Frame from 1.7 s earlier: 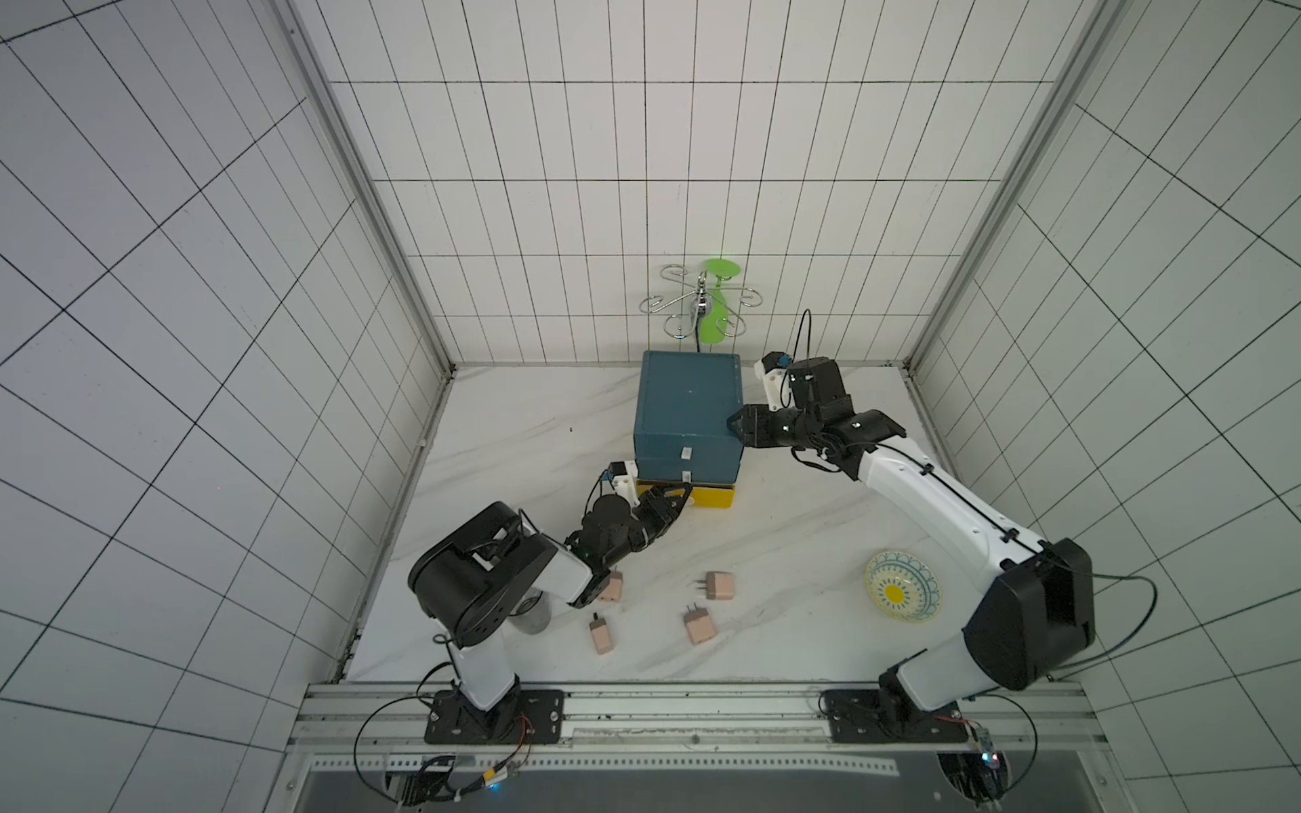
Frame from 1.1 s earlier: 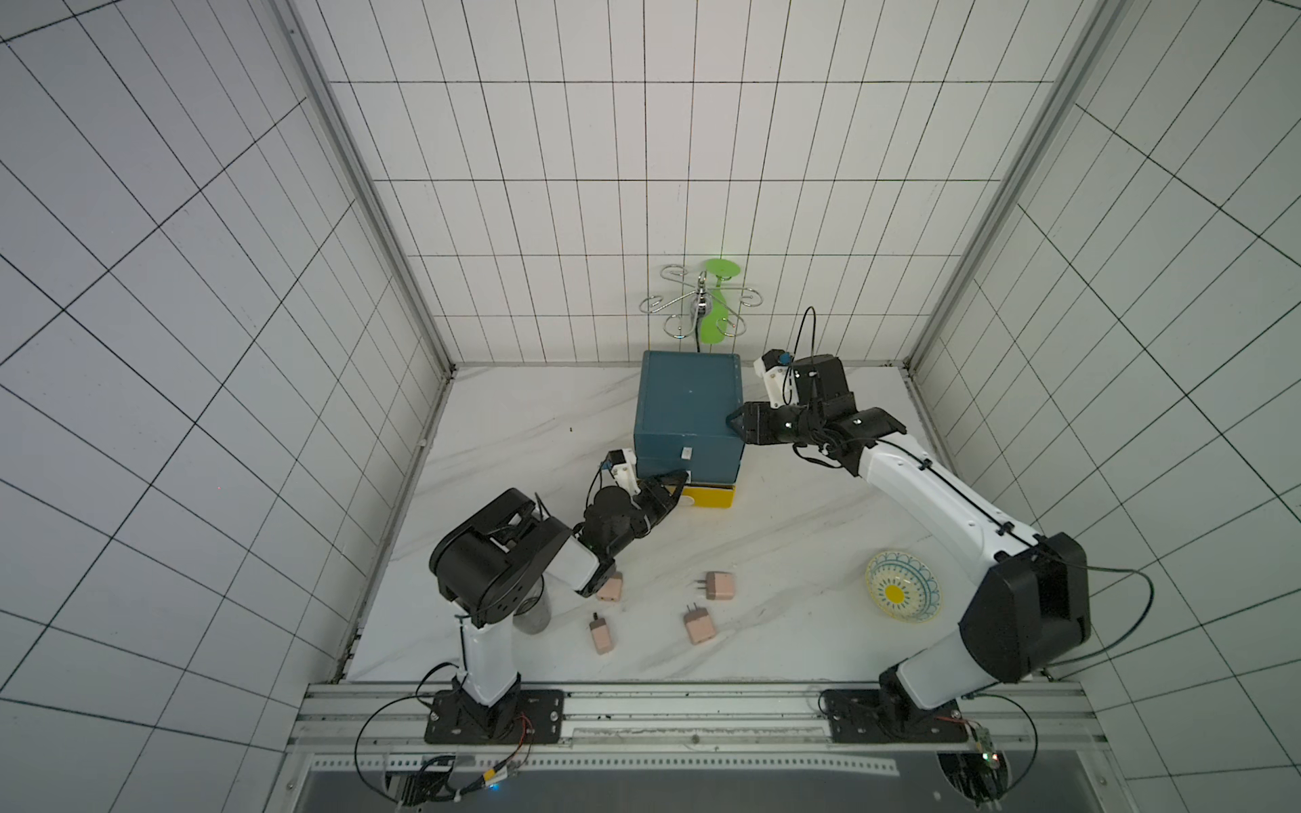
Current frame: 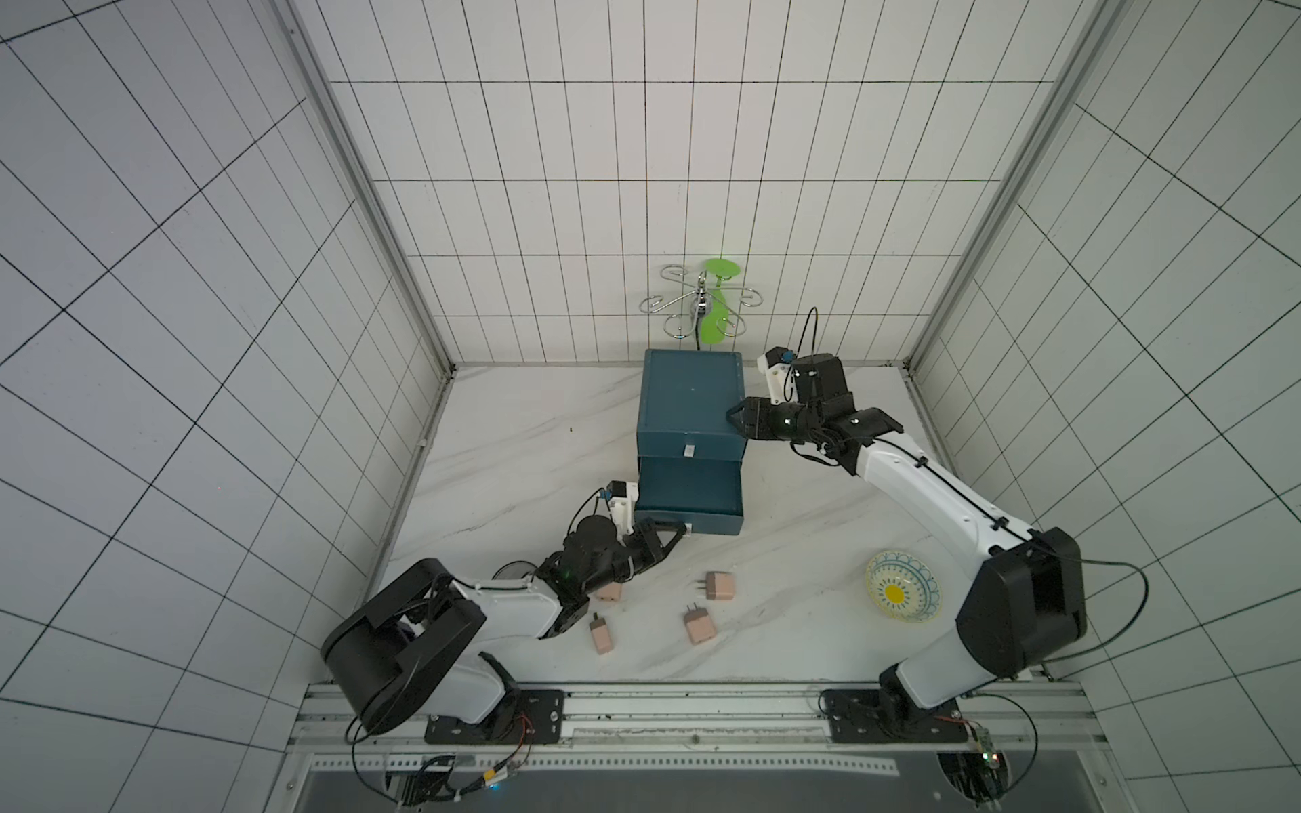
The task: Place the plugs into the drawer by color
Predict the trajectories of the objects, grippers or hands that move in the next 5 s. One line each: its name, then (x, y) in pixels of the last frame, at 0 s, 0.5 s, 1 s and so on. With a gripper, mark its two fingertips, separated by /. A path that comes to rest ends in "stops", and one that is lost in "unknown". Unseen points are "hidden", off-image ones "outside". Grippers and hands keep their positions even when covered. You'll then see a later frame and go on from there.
pink plug: (699, 624) (699, 624) (699, 624) (699, 624) (699, 624) hidden hidden hidden (699, 518) (699, 505) (704, 505)
robot's left gripper: (683, 527)/(684, 527) (672, 543)/(686, 535) (655, 550)/(676, 541) (641, 559)/(664, 553) (624, 530)/(651, 531) (622, 527)/(651, 529) (622, 529)/(651, 531) (628, 521)/(649, 519) (624, 517)/(648, 515) (627, 528)/(651, 524) (627, 529)/(652, 525)
robot's right gripper: (730, 414)/(750, 415) (730, 414)/(750, 415) (748, 412)/(773, 414) (747, 527)/(776, 523) (704, 611)/(737, 593) (680, 638)/(714, 618) (690, 633)/(710, 622) (681, 594)/(697, 584) (689, 511)/(710, 506) (699, 496)/(723, 490) (706, 497)/(728, 492)

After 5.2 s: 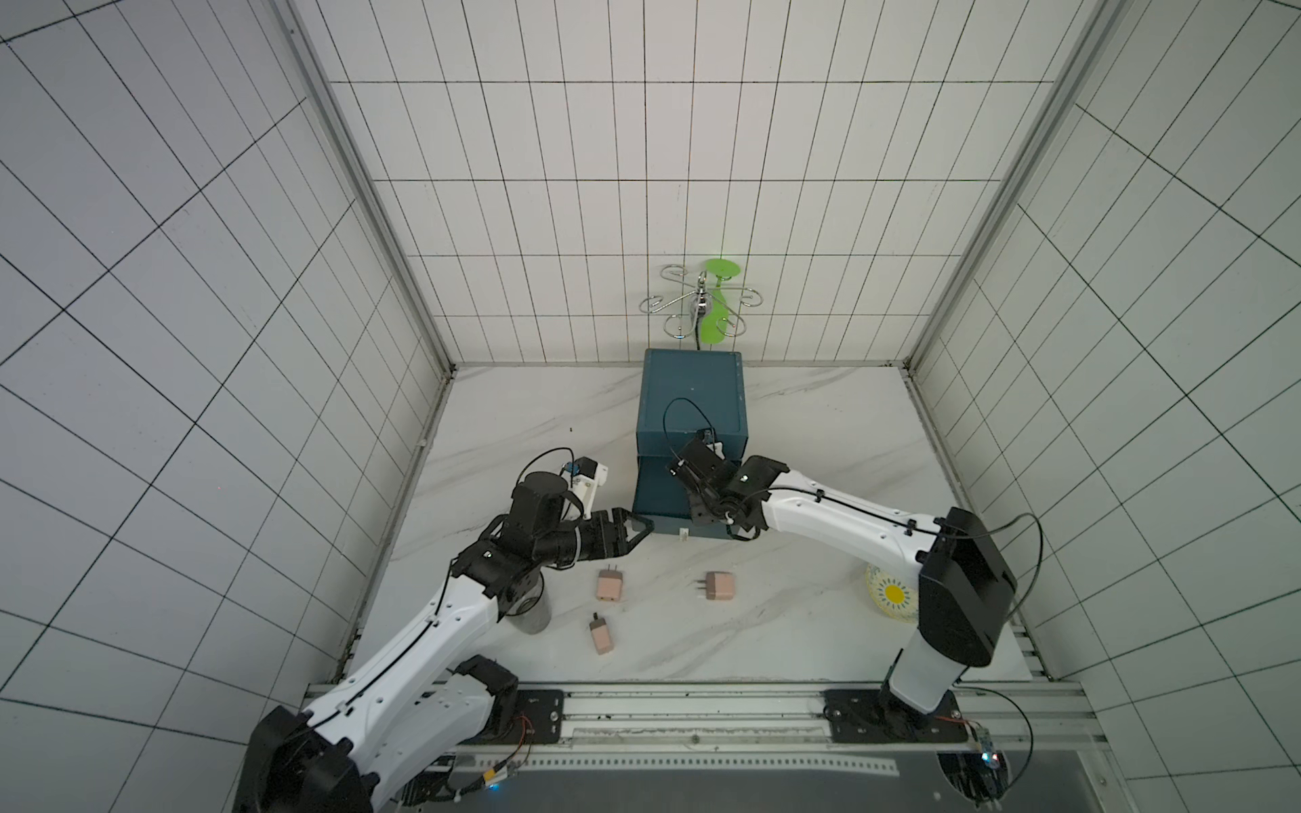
pink plug: (610, 585) (610, 585) (610, 585) hidden hidden hidden (661, 512) hidden hidden hidden hidden
robot's left gripper: (628, 530)/(652, 526) (630, 533)/(654, 528) (625, 543)/(654, 541) (599, 578)/(635, 582) (600, 586)/(628, 591) (619, 584)/(641, 587) (650, 520)/(671, 522) (643, 482)/(664, 485) (642, 478)/(663, 482) (645, 471)/(666, 474) (639, 482)/(660, 484)
robot's right gripper: (704, 498)/(726, 494) (695, 494)/(722, 489) (697, 490)/(727, 485) (740, 526)/(770, 517) (758, 548)/(787, 539) (745, 557)/(772, 545) (731, 570)/(752, 555) (750, 583)/(774, 571) stops

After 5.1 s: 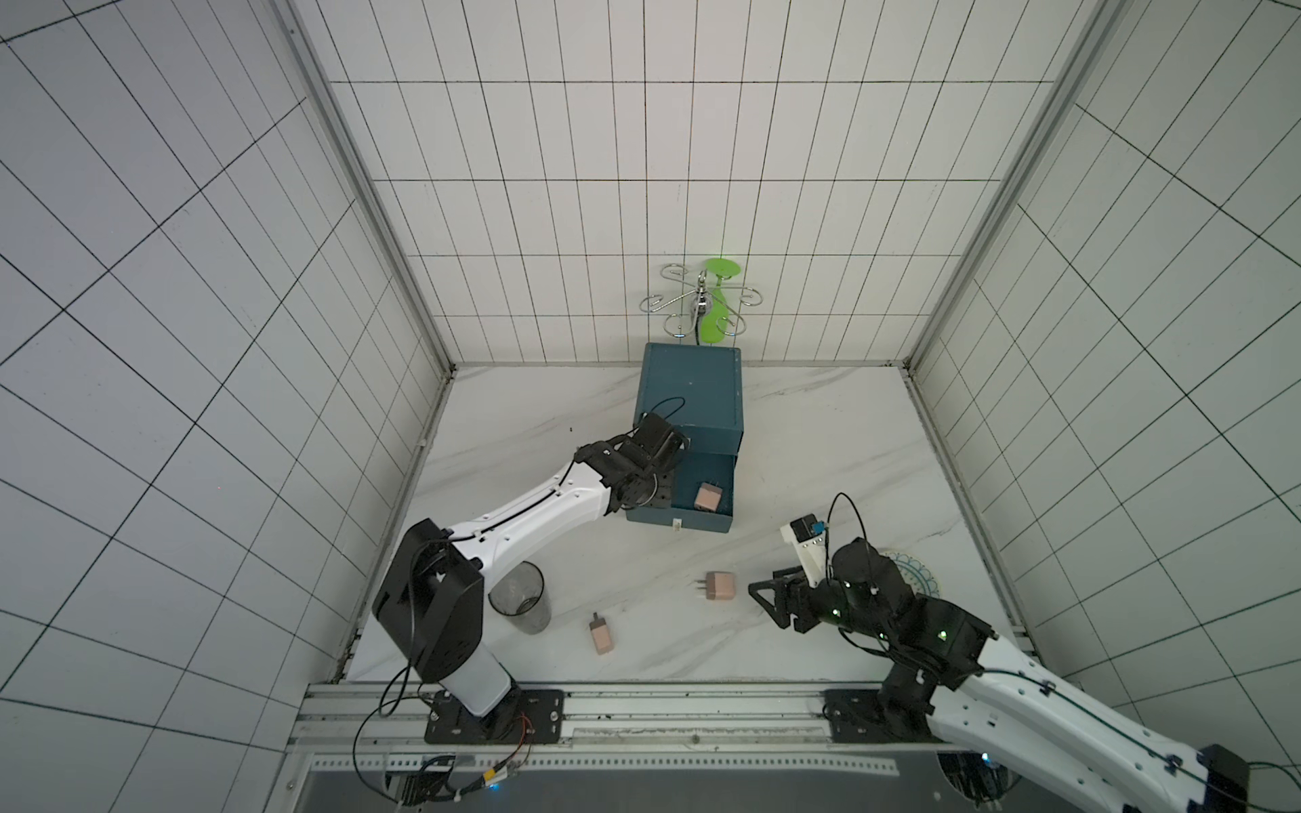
pink plug: (718, 585) (718, 585) (718, 585) (718, 585) (717, 585) (716, 582) (716, 583) hidden (688, 533) (680, 499) (684, 492)
robot's left gripper: (641, 487)/(662, 489) (642, 491)/(663, 493) (641, 491)/(664, 493) (640, 487)/(665, 489) (632, 510)/(656, 513) (634, 504)/(657, 509) (636, 505)/(660, 511) (636, 506)/(660, 511) (636, 506)/(653, 507) stops
robot's right gripper: (749, 589)/(773, 577) (750, 588)/(774, 576) (749, 588)/(775, 577) (748, 590)/(774, 579) (727, 614)/(759, 598) (700, 592)/(732, 572) (701, 603)/(728, 584) (704, 593)/(723, 581) (678, 541)/(695, 533) (666, 500)/(686, 493) (675, 496)/(694, 491)

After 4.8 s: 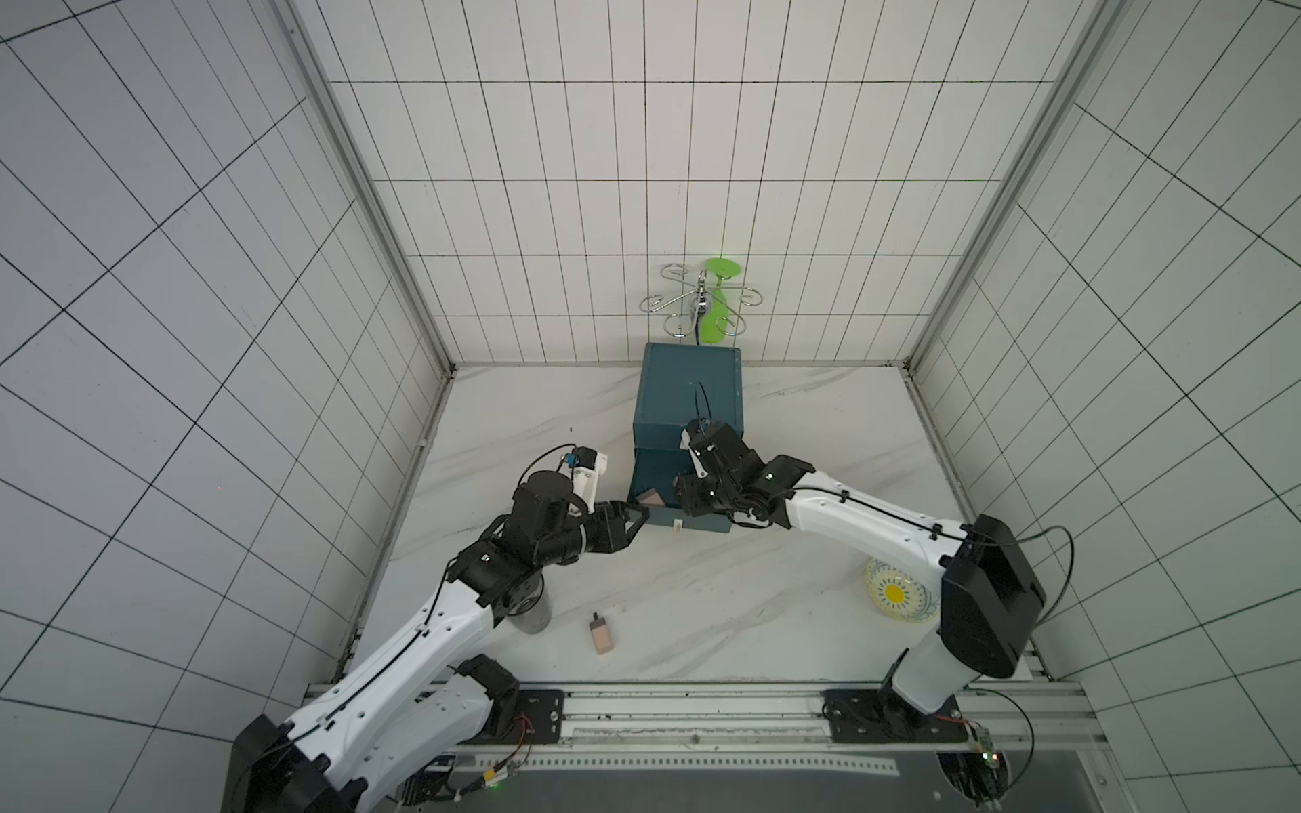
pink plug: (602, 634) (602, 634) (602, 634) (602, 634) (602, 634) hidden hidden hidden hidden hidden (671, 472)
robot's left gripper: (630, 513)/(648, 512) (630, 514)/(649, 514) (631, 514)/(650, 513) (636, 543)/(661, 545) (595, 612)/(623, 615) (594, 631)/(616, 633) (608, 623)/(623, 625) (663, 484)/(678, 484) (673, 476)/(687, 477) (667, 468)/(680, 468) (666, 464)/(685, 463)
robot's right gripper: (675, 493)/(695, 489) (676, 493)/(696, 487) (678, 492)/(706, 483) (702, 484)/(734, 474) (754, 544)/(787, 531) stops

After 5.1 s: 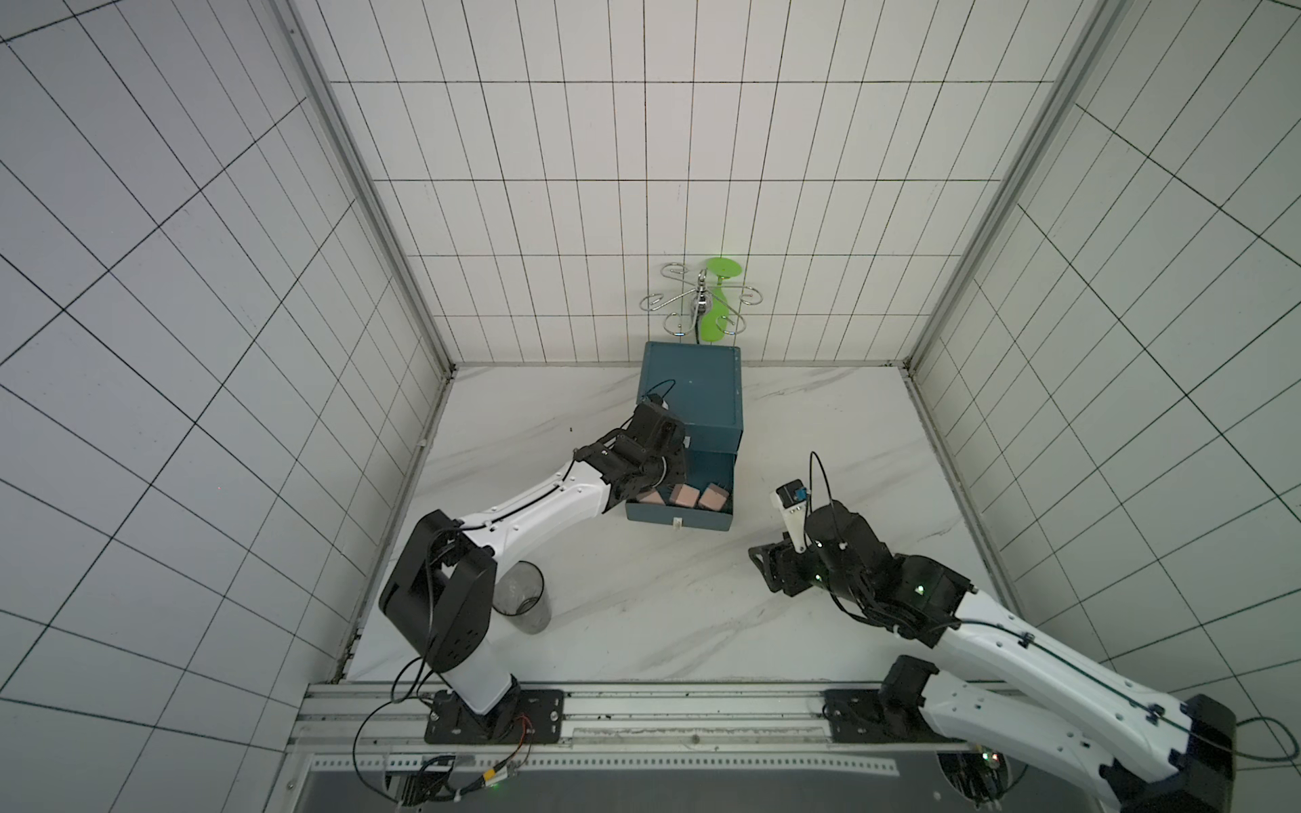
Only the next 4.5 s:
teal drawer: (681, 488) (681, 488) (681, 488) (683, 476) (686, 449) (687, 437) stops
pink plug: (713, 498) (713, 498) (713, 498) hidden (718, 465) hidden hidden hidden hidden hidden
pink plug: (650, 500) (650, 500) (650, 500) (652, 487) (655, 467) hidden hidden hidden hidden hidden
robot's left gripper: (668, 463)/(686, 461) (667, 462)/(685, 461) (615, 380)/(642, 374) (639, 395)/(653, 392) (640, 397)/(651, 395) (625, 410)/(651, 405) (542, 449)/(593, 443) (486, 479)/(536, 468) (488, 472)/(536, 462) (490, 464)/(537, 454)
robot's right gripper: (750, 553)/(784, 537) (744, 558)/(775, 544) (686, 555)/(714, 537) (671, 535)/(699, 516) (664, 486)/(694, 467) (647, 475)/(687, 445) (766, 444)/(827, 428) (835, 468)/(889, 468) (855, 466)/(906, 474) (852, 469)/(902, 478)

